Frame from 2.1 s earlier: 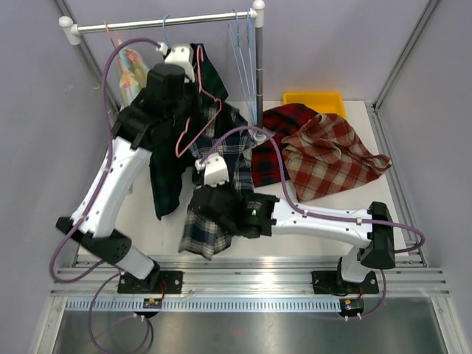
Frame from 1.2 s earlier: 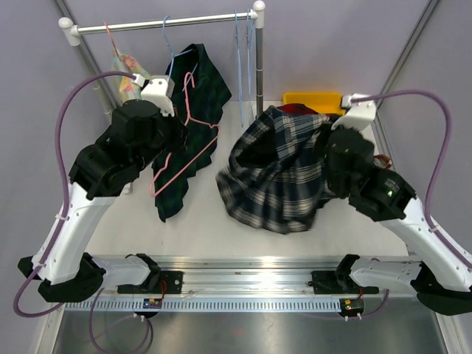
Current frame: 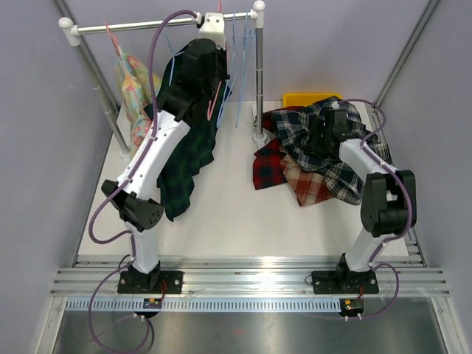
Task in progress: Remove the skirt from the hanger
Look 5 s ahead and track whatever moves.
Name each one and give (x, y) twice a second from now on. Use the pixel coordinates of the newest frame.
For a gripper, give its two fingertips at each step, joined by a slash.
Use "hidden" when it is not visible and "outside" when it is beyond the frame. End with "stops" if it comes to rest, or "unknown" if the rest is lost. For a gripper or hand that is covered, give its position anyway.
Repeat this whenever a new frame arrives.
dark green plaid skirt: (184, 127) (183, 127) (184, 125) (185, 125) (189, 123) (196, 123) (201, 125) (202, 127) (210, 162) (211, 190) (274, 179)
pastel floral skirt: (137, 103) (138, 105) (141, 112) (144, 109) (146, 108) (146, 108) (146, 108) (145, 107) (142, 105) stops
pink wire hanger: (219, 68) (225, 73) (228, 71) (227, 72) (231, 68) (229, 72) (232, 71) (232, 72) (232, 68) (236, 65) (236, 65)
blue wire hanger: (174, 72) (174, 72) (176, 72) (176, 72) (179, 68) (187, 61) (194, 64) (191, 72) (195, 107) (178, 147) (164, 142)
robot's left gripper: (219, 56)/(219, 56) (217, 64)/(232, 64) (151, 50)/(174, 47) (167, 72)/(179, 71) (178, 73)/(178, 73) (185, 59)/(185, 59) (198, 64)/(198, 64) (192, 66)/(192, 66) (200, 92)/(200, 92) (182, 136)/(182, 136) (169, 132)/(169, 132)
robot's right gripper: (303, 144)/(316, 150) (291, 144)/(311, 153) (293, 154)/(315, 163) (295, 160)/(317, 168) (295, 161)/(318, 168) (239, 123)/(265, 116) (167, 166)/(194, 153) (187, 175)/(187, 175) (200, 201)/(200, 201) (219, 195)/(219, 195) (311, 130)/(311, 130)

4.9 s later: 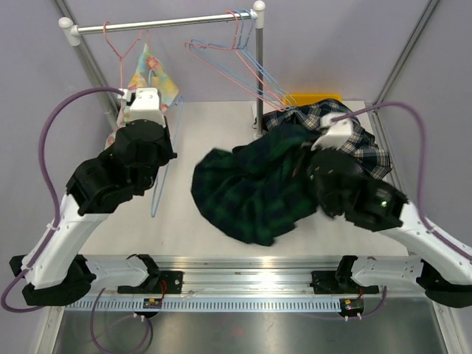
dark green plaid skirt: (258, 186) (372, 133) (341, 129) (340, 139) stops
pastel floral skirt: (142, 105) (142, 106) (136, 111) (133, 112) (134, 112) (140, 111) (143, 111) (144, 104) (132, 112) (159, 130) (149, 136)
pink wire hanger: (236, 65) (236, 66) (238, 66) (233, 70) (229, 71) (228, 71) (226, 70) (227, 70) (224, 68) (228, 70) (229, 69)
blue wire hanger: (164, 146) (163, 120) (180, 73) (198, 67) (203, 70) (203, 74) (204, 73) (200, 75) (199, 72) (205, 74) (204, 72)
pink wire hanger: (131, 80) (131, 80) (131, 80) (130, 80) (130, 80) (131, 80) (131, 80) (119, 77) (126, 70) (145, 79) (145, 83)
robot's left gripper: (165, 133)/(165, 133) (164, 108)/(164, 108) (182, 64)/(182, 64) (201, 53)/(201, 53) (188, 70)/(204, 70) (92, 65)/(128, 53) (94, 90)/(122, 80) (125, 95)/(127, 95) (131, 78)/(131, 78) (145, 84)/(145, 84) (145, 94)/(145, 94)
robot's right gripper: (295, 149)/(295, 149) (375, 48)/(375, 48) (322, 81)/(346, 92) (291, 144)/(311, 152) (292, 150)/(313, 158) (296, 159)/(317, 167) (297, 167)/(318, 174) (298, 170)/(319, 177) (281, 152)/(304, 151) (201, 167)/(226, 144) (149, 194)/(172, 168)

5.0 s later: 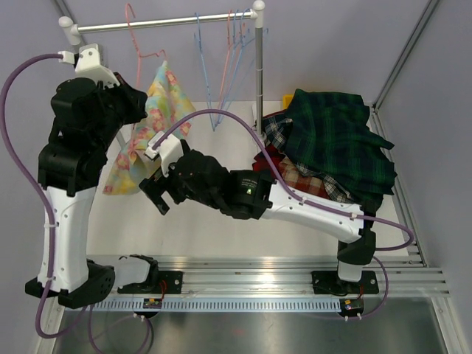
pastel floral skirt: (149, 136) (151, 137) (180, 189) (250, 220) (315, 149) (319, 134) (321, 133) stops
pink wire hanger: (229, 69) (233, 70) (236, 69) (235, 68) (237, 65) (236, 62) (237, 67) stops
pink wire hanger: (145, 83) (140, 86) (131, 82) (141, 78) (160, 66) (175, 57) (192, 74) stops
robot's left gripper: (145, 94)/(145, 94) (137, 101)/(137, 101) (125, 93)/(125, 93) (140, 92)/(140, 92) (160, 78)/(160, 78) (174, 65)/(174, 65) (172, 93)/(191, 91) (137, 150)/(166, 147) (144, 192)/(170, 191) (144, 192)/(170, 190) (148, 192)/(173, 189)
robot's right gripper: (149, 194)/(172, 168) (164, 176)/(164, 176) (233, 224)/(233, 224) (282, 172)/(282, 172) (362, 60)/(362, 60) (322, 97)/(348, 104) (326, 122)/(350, 134) (316, 145)/(337, 151) (321, 180)/(339, 184) (331, 180)/(353, 184) (329, 179)/(353, 183)

